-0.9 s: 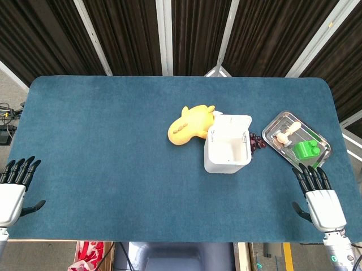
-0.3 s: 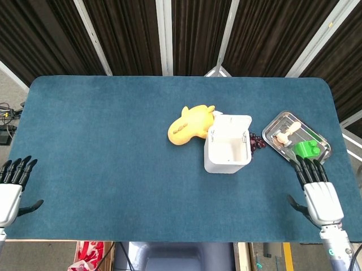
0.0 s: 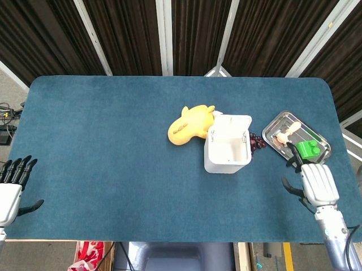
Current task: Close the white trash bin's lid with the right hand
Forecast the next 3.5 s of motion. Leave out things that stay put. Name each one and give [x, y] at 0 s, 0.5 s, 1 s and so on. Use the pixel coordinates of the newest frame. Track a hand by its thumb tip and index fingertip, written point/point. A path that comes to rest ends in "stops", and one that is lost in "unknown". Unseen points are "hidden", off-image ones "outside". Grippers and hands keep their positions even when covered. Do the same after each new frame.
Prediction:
white trash bin lid: [231, 126] [231, 126] [231, 125] [230, 128] [230, 135] [230, 141] [230, 144] [230, 146]
right robot hand: [283, 178]/[287, 143] [263, 146]/[267, 113] [247, 132]/[247, 103] [240, 137]/[236, 118] [239, 158]/[233, 136] [244, 171]/[237, 144] [244, 177]/[237, 150] [244, 180]/[238, 154]

